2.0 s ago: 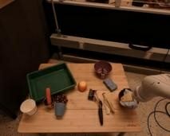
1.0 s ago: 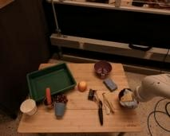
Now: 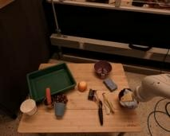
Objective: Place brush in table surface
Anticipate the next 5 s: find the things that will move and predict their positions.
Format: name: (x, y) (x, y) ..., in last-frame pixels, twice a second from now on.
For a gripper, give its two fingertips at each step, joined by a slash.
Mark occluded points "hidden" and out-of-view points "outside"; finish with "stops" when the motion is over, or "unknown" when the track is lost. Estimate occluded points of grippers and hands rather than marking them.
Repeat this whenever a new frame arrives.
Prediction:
robot's right gripper: (123, 98)/(142, 98) (123, 98)/(142, 98) (123, 98)/(142, 98) (123, 98)/(142, 98) (123, 98)/(142, 98) (123, 98)/(142, 98) (115, 99)/(135, 96) (105, 98)/(123, 91) (105, 98)/(123, 91) (100, 97)/(117, 87) (91, 95)/(106, 83)

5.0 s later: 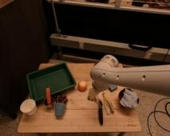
robot's right gripper: (91, 95)/(106, 83) (88, 96)/(102, 83) (87, 96)/(100, 84) (86, 98)/(99, 87) (86, 102)/(100, 90) (89, 103)/(102, 92) (90, 102)/(103, 92) (89, 102)/(102, 91) (88, 103)/(100, 92) (87, 105)/(99, 94) (87, 104)/(99, 94)

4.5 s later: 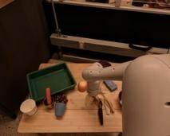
dish brush with black handle: (97, 106) (97, 106) (97, 106) (97, 106) (97, 106) (97, 106) (95, 107) (94, 107) (95, 105) (97, 102) (100, 99)
robot's right gripper: (87, 105)/(99, 94) (87, 104)/(99, 94) (87, 104)/(99, 94) (87, 104)/(99, 94) (87, 105)/(98, 96) (91, 103)/(95, 99) (92, 101)/(93, 100) (92, 101)/(93, 100) (93, 98)/(94, 98) (95, 93)/(96, 92) (97, 91)/(98, 91)

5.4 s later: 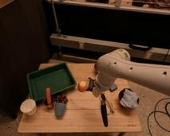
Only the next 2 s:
dish brush with black handle: (99, 99) (93, 98) (87, 99) (83, 103) (82, 108)
robot's right gripper: (97, 92)/(97, 91) (92, 91)/(93, 91) (85, 93)/(86, 93) (82, 98)/(82, 98) (79, 105)/(80, 104)

